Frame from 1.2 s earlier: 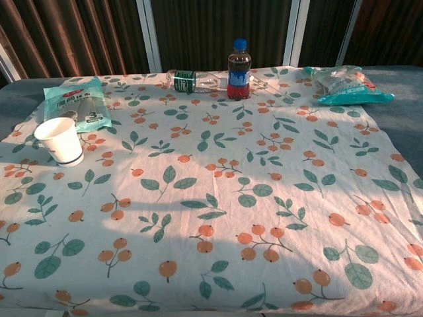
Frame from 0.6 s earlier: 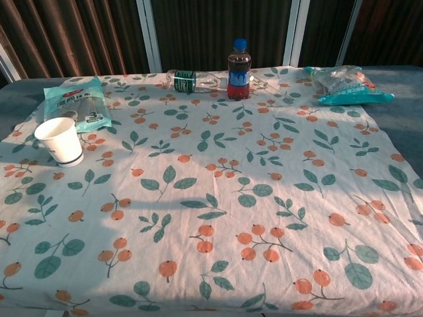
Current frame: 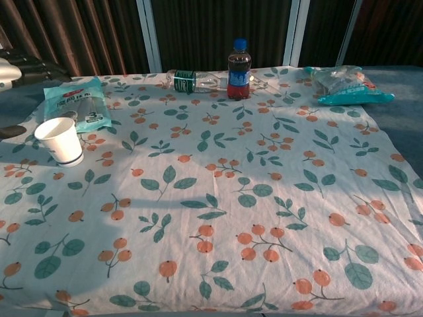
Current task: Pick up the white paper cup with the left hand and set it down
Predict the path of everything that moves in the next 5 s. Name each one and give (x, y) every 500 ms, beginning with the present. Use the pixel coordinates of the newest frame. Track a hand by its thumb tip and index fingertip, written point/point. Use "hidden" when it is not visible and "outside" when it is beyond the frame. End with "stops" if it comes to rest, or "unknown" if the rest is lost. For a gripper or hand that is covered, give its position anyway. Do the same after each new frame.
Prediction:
white paper cup: (61, 142) (61, 142) (60, 142) (59, 142) (87, 137) (117, 148) (126, 162) (108, 168) (91, 176) (90, 177) (90, 168)
left robot hand: (25, 129)/(70, 80) (52, 153)/(99, 119) (41, 157)/(92, 130) (48, 151)/(87, 130) (78, 145)/(104, 124) (109, 157)/(131, 129) (120, 172)/(142, 138) (101, 180)/(128, 138) (86, 185)/(119, 140) (98, 185)/(120, 162) (108, 176)/(119, 168)

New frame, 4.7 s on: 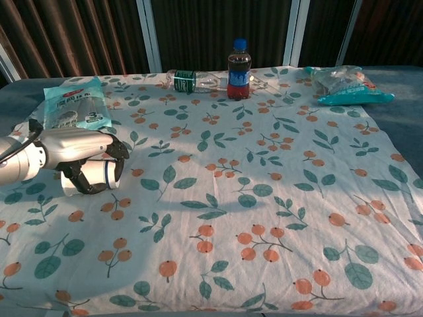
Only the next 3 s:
white paper cup: (89, 177) (91, 162) (111, 128) (105, 124) (102, 141) (100, 151) (100, 151)
left robot hand: (106, 186)/(117, 178) (109, 168)/(121, 160) (123, 126)/(136, 115) (111, 115)/(120, 97) (113, 131)/(116, 94) (95, 132)/(97, 80) (64, 120)/(73, 61)

